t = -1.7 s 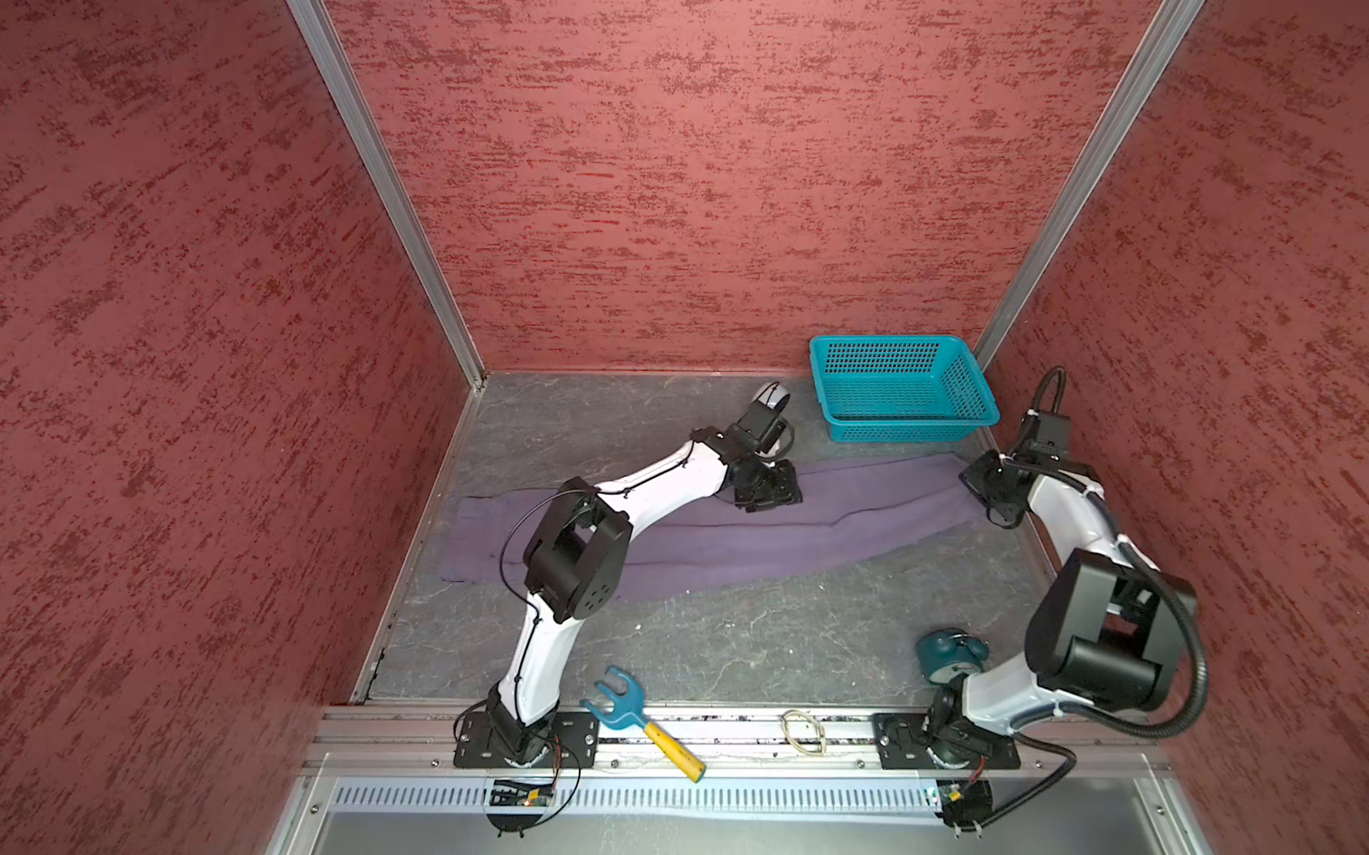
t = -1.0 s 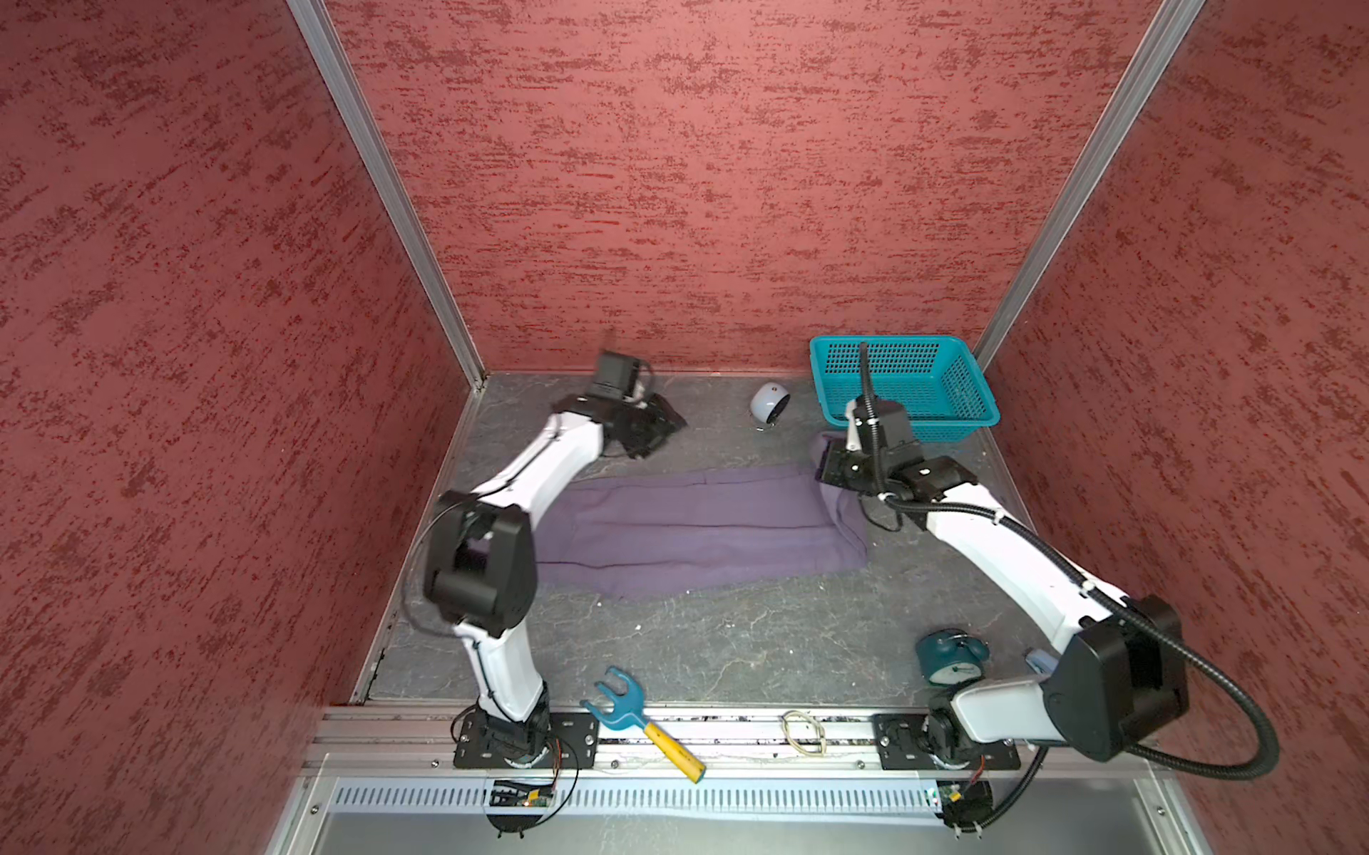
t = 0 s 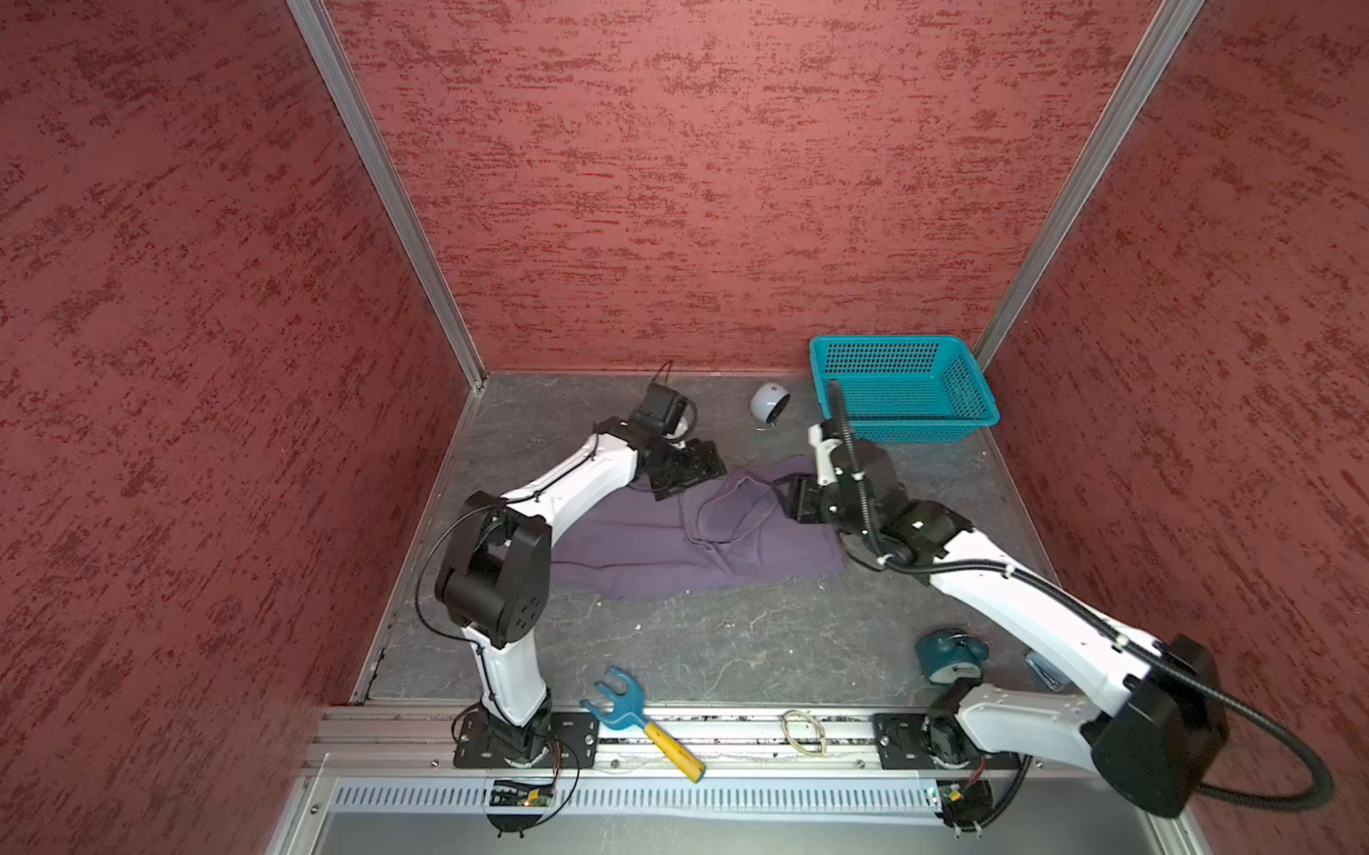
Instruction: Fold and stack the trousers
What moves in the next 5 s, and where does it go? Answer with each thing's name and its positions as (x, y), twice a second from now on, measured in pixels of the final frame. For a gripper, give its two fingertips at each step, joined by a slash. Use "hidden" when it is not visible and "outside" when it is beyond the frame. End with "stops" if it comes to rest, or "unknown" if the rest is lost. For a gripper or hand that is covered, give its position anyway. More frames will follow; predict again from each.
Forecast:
purple trousers: (655, 534) (655, 534) (655, 534) (655, 534) (655, 534) (655, 534) (655, 534) (643, 534) (647, 534) (691, 531) (803, 527)
robot's left gripper: (686, 488)/(724, 472) (694, 533)/(739, 538) (731, 538)/(742, 539) (685, 563)/(707, 547) (686, 538)/(713, 519) (687, 547)/(706, 539) (703, 515)/(705, 514) (631, 523)/(654, 507) (589, 525)/(617, 501) (565, 543)/(594, 515) (589, 550)/(617, 524)
robot's right gripper: (773, 486)/(801, 487) (798, 516)/(823, 524) (804, 525)/(827, 534) (803, 526)/(825, 535) (803, 527)/(825, 535) (805, 526)/(827, 535) (805, 526)/(827, 535) (800, 517)/(831, 529) (790, 525)/(814, 533) (903, 483)/(904, 484) (885, 470)/(886, 471)

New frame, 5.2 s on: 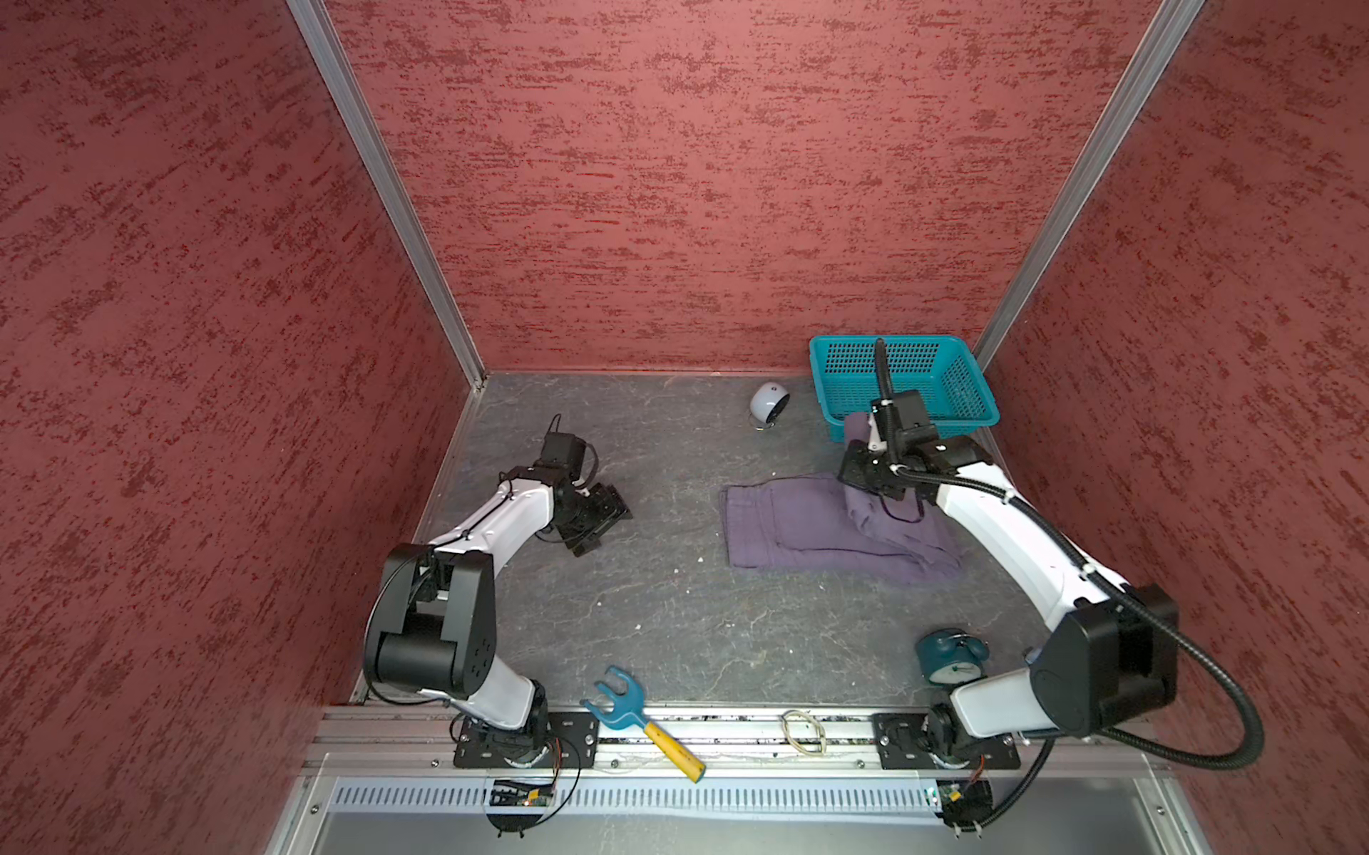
purple trousers: (841, 526) (824, 526) (813, 528) (806, 524) (804, 522) (804, 522) (804, 522) (802, 524) (791, 532) (791, 532) (766, 524)
robot's left gripper: (602, 542)/(631, 517) (630, 543)/(659, 519) (650, 543)/(679, 520) (677, 537)/(705, 515) (674, 532)/(705, 510) (695, 565)/(734, 556) (730, 539)/(731, 538) (738, 520)/(739, 520) (658, 554)/(692, 538) (719, 538)/(735, 531) (688, 525)/(697, 519)
robot's right gripper: (845, 473)/(846, 474) (771, 486)/(772, 487) (735, 512)/(737, 512) (711, 526)/(729, 525) (732, 522)/(756, 518) (854, 519)/(883, 531) (864, 524)/(893, 538) (873, 520)/(902, 537) (869, 524)/(887, 534) (848, 518)/(848, 518) (827, 543)/(827, 543)

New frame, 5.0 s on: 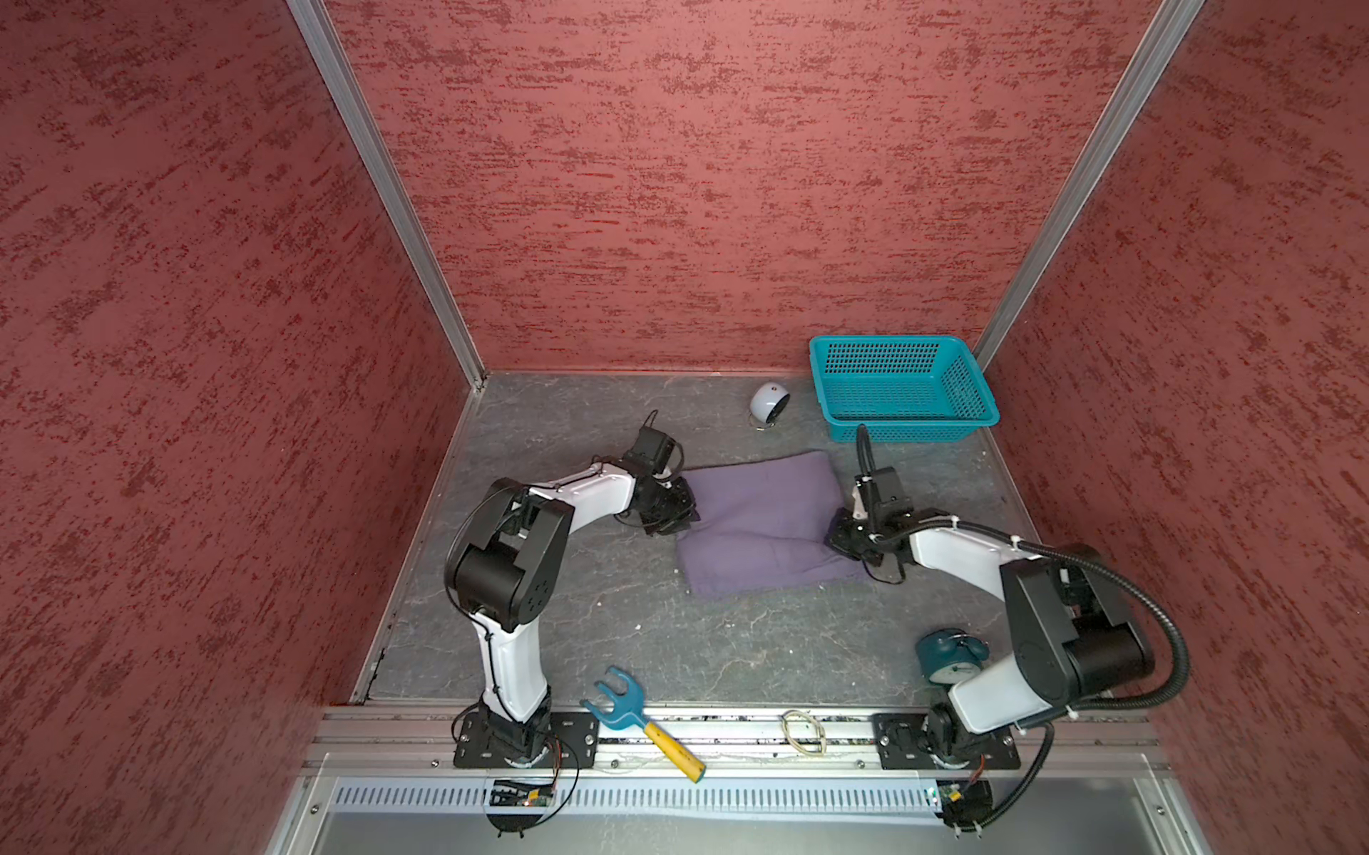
purple trousers: (766, 524) (652, 517) (663, 517) (663, 517) (617, 503) (583, 492) (586, 483) (565, 457) (561, 440) stops
robot's left gripper: (688, 525)/(698, 519) (601, 479)/(618, 468) (680, 525)/(694, 522) (709, 523)/(721, 519) (644, 487)/(655, 479) (633, 494)/(653, 484) (588, 529)/(613, 509) (579, 496)/(590, 486) (580, 466)/(591, 458) (512, 482)/(524, 468) (507, 497)/(515, 483)
robot's right gripper: (827, 543)/(828, 543) (685, 531)/(689, 531) (803, 467)/(814, 469) (860, 483)/(873, 489) (854, 490)/(867, 495) (835, 482)/(848, 487) stops

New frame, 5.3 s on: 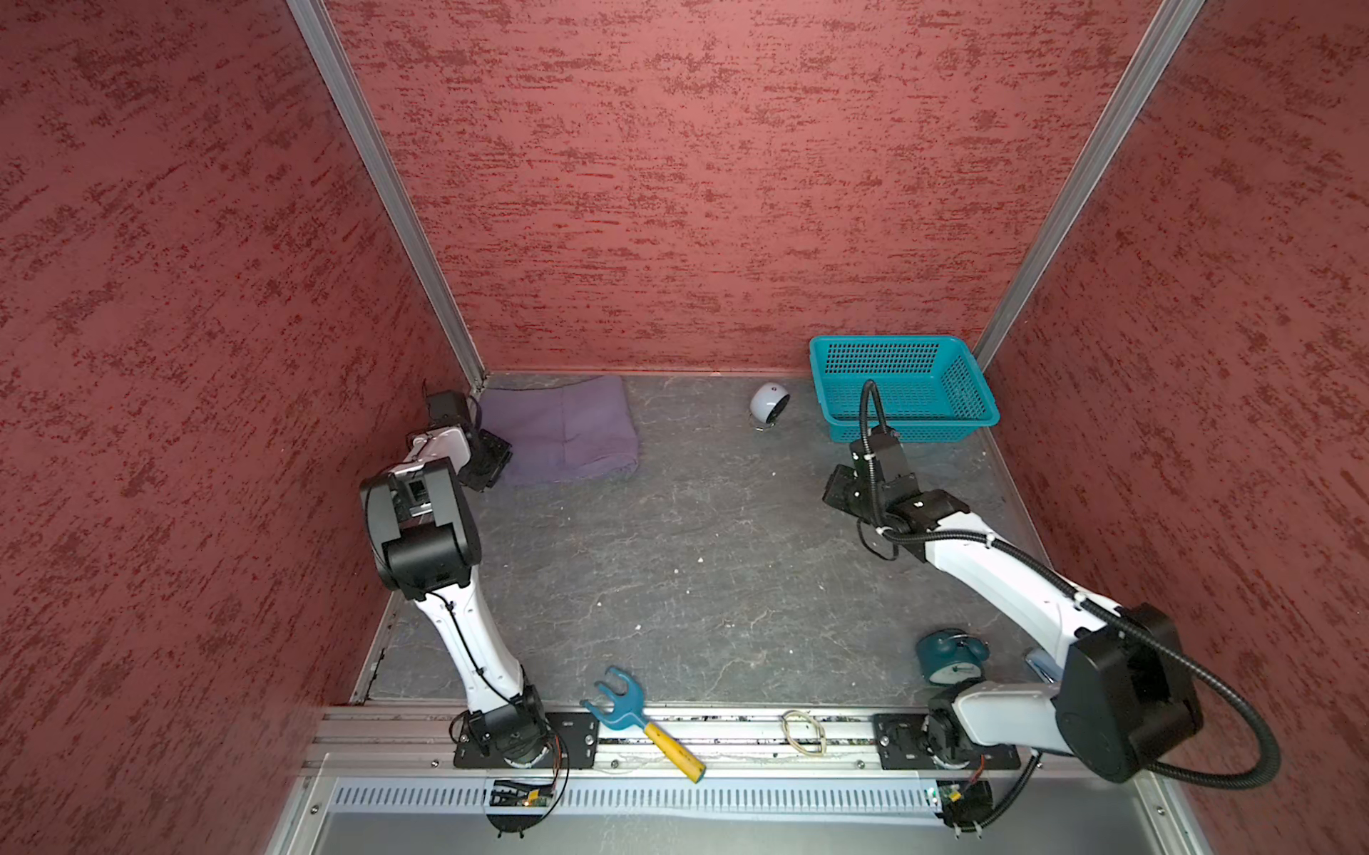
robot's left gripper: (499, 474)/(507, 461) (501, 459)/(510, 446) (530, 441)/(550, 420) (560, 464)/(581, 442) (552, 452)/(571, 429) (543, 454)/(563, 431) (532, 408)/(562, 381) (501, 431)/(546, 398) (509, 482)/(559, 460) (528, 485)/(579, 474) (521, 478)/(571, 469)
robot's right gripper: (830, 482)/(840, 486) (829, 478)/(839, 482) (835, 472)/(845, 476) (839, 476)/(849, 481) (836, 482)/(846, 487) (837, 480)/(848, 485) (870, 429)/(909, 442) (940, 413)/(1001, 437) (891, 452)/(952, 465) (926, 491)/(984, 515) (930, 484)/(983, 508)

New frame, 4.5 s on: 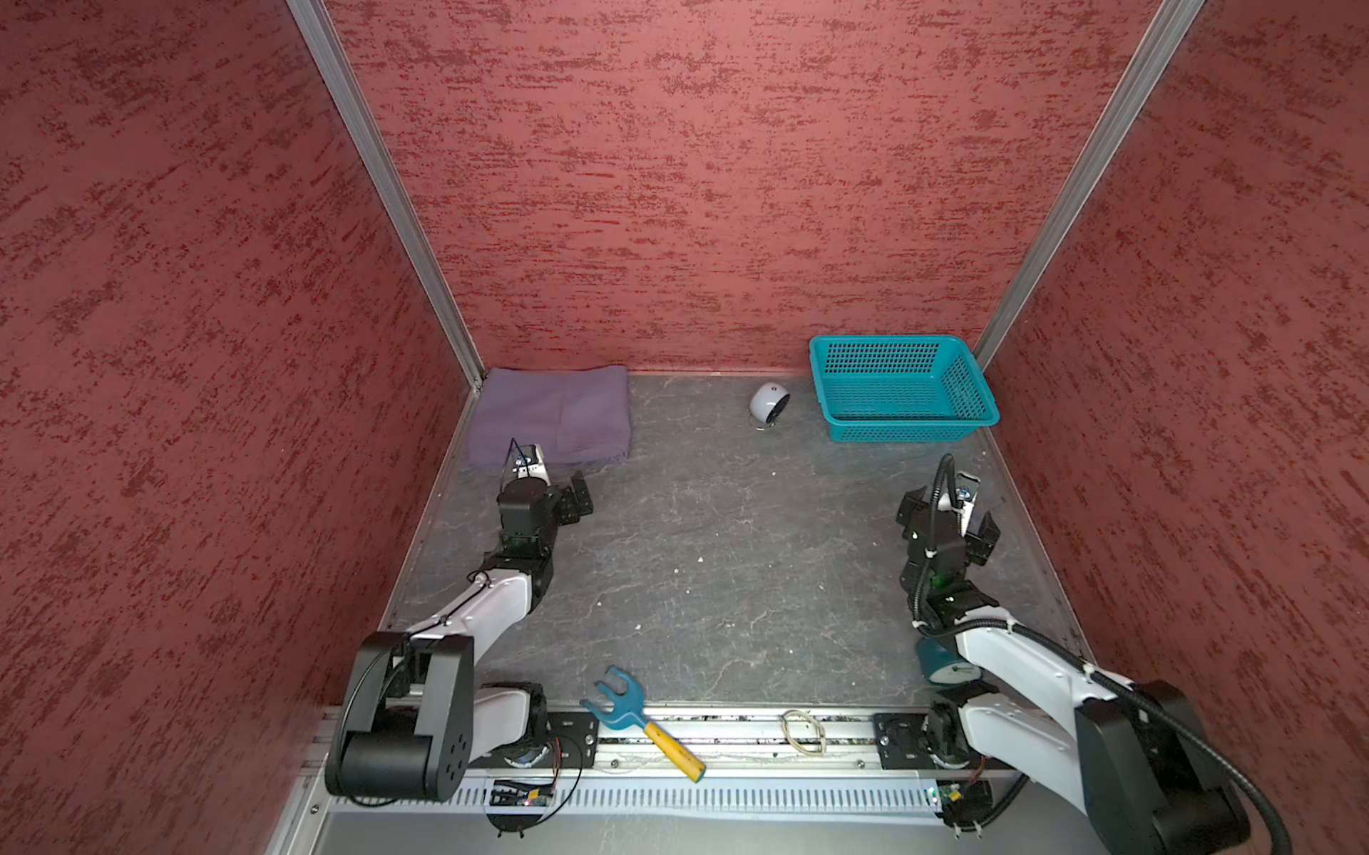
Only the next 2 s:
robot's right gripper: (926, 491)/(984, 515) (930, 484)/(983, 508) (911, 477)/(963, 494) (901, 473)/(952, 485) (898, 473)/(950, 484)

